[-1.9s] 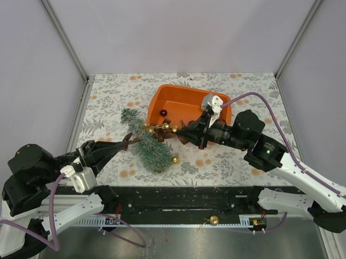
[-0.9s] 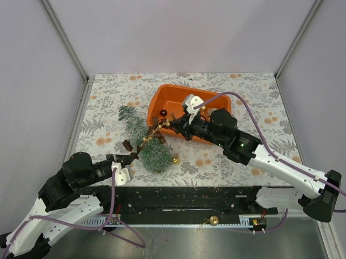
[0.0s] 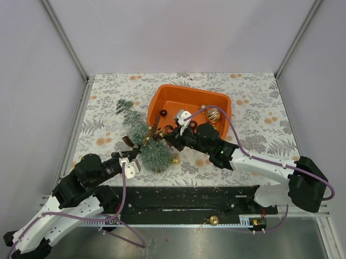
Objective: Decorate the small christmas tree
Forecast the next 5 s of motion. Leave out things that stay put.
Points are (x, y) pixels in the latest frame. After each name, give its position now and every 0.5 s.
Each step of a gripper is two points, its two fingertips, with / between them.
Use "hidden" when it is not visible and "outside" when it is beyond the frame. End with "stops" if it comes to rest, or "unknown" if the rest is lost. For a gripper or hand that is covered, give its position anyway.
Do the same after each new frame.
gold bead garland with brown bows: (150, 136) (151, 138) (151, 141) (151, 144) (153, 143) (155, 142) (157, 142) (154, 143) (149, 145) stops
robot's left gripper: (139, 150)/(139, 150) (138, 145)/(143, 155) (131, 141)/(141, 162) (116, 139)/(130, 160) (133, 136)/(146, 156) (140, 131)/(152, 150) (144, 134)/(148, 140) (141, 138)/(145, 145) (123, 137)/(134, 159) (114, 130)/(130, 150) (101, 116)/(123, 132)
robot's right gripper: (164, 137)/(164, 136) (160, 146)/(166, 138) (175, 151)/(183, 137) (170, 145)/(174, 139) (162, 141)/(164, 138) (156, 148)/(157, 146) (158, 153)/(159, 151) (161, 157)/(164, 152) (172, 156)/(176, 149) (190, 105)/(205, 100) (192, 97)/(206, 94)

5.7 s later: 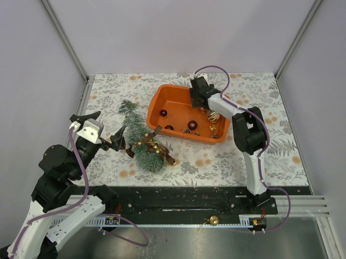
smooth gold bauble: (203, 108) (203, 109) (203, 109) hidden (158, 78) (146, 78) (145, 92) (143, 98) (137, 100) (137, 99) (142, 102)
robot's left gripper: (102, 111)/(125, 124) (98, 112)/(122, 124) (98, 114)/(122, 126) (99, 119)/(122, 133) (101, 117)/(124, 133) (102, 117)/(124, 134) (102, 115)/(123, 129) (99, 108)/(116, 116) stops
robot's right gripper: (198, 104)/(211, 102) (199, 110)/(207, 108) (196, 109)/(203, 108) (174, 76)/(182, 73) (154, 82)/(160, 78) (141, 81)/(144, 76) (142, 97)/(144, 93) (140, 103)/(141, 97) (134, 104)/(134, 100) (134, 103)/(135, 98) (140, 107)/(140, 102)

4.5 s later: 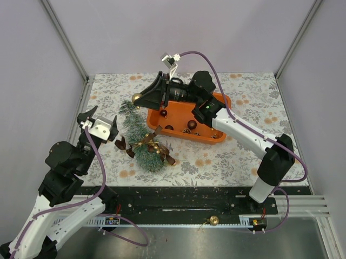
smooth gold bauble: (137, 99) (143, 102) (143, 102) (145, 102) (152, 115) (174, 151) (195, 190) (190, 190) stops
small faceted gold ornament: (173, 162) (173, 162) (173, 162) (173, 162) (173, 162) (172, 162) (167, 165) stops
robot's left gripper: (99, 106)/(116, 114) (99, 106)/(117, 115) (100, 106)/(117, 115) (99, 106)/(117, 115) (99, 106)/(117, 115) (99, 106)/(117, 115) (99, 107)/(118, 116) (98, 106)/(120, 117) (102, 108)/(124, 121) stops
robot's right gripper: (134, 103)/(135, 98) (140, 107)/(140, 102) (141, 110)/(142, 105) (141, 105)/(143, 99) (145, 113)/(147, 108) (145, 113)/(147, 105) (151, 108)/(157, 100) (173, 101)/(187, 100) (169, 117)/(184, 114) (161, 113)/(173, 109) (162, 113)/(169, 110)

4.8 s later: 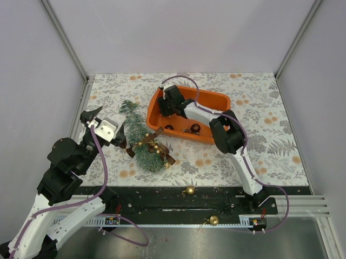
robot's left gripper: (103, 107)/(125, 121) (102, 106)/(124, 120) (97, 107)/(120, 121) (98, 109)/(121, 123) (99, 110)/(122, 125) (99, 109)/(121, 121) (100, 109)/(121, 121) (107, 111)/(122, 121) (110, 112)/(124, 122) (113, 112)/(126, 122) (114, 112)/(126, 121)
robot's right gripper: (162, 113)/(169, 110) (168, 113)/(174, 111) (167, 82)/(174, 79) (154, 90)/(158, 85) (135, 93)/(138, 87) (133, 99)/(136, 93) (134, 100)/(137, 95) (134, 99)/(136, 93) (134, 102)/(137, 97) (135, 100)/(137, 95) (138, 103)/(141, 98)

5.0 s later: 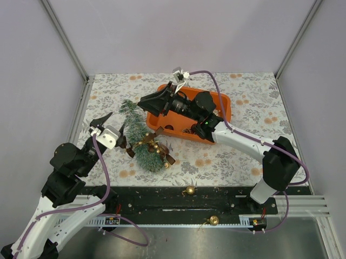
glossy dark red bauble: hidden hidden hidden (138, 111) (133, 105) (129, 103) (130, 98) (132, 94) (135, 89) hidden hidden
robot's left gripper: (114, 112)/(126, 121) (114, 112)/(125, 121) (116, 114)/(123, 119) (116, 114)/(123, 119) (118, 115)/(125, 120) (118, 115)/(125, 120) (119, 115)/(125, 120) (121, 115)/(128, 121) (127, 119)/(129, 121) stops
robot's right gripper: (138, 103)/(141, 99) (141, 102)/(143, 97) (138, 112)/(141, 106) (131, 113)/(134, 105) (125, 108)/(128, 100) (123, 107)/(126, 98) (125, 101)/(128, 93) (124, 99)/(127, 91) (128, 91)/(132, 83) (129, 90)/(133, 83) (130, 101)/(139, 88)

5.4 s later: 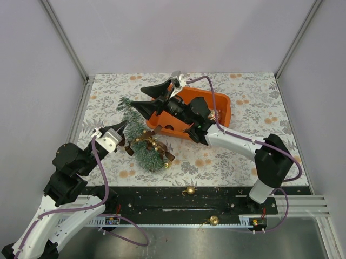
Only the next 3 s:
robot's left gripper: (128, 120)/(129, 121) (123, 117)/(133, 126) (103, 109)/(126, 127) (89, 118)/(113, 130) (80, 109)/(107, 116) (41, 86)/(68, 82) (72, 129)/(94, 125)
robot's right gripper: (132, 102)/(141, 89) (143, 96)/(153, 81) (159, 99)/(174, 87) (187, 107)/(206, 105) (201, 113)/(219, 114) (202, 118)/(220, 119) (204, 122)/(223, 123)

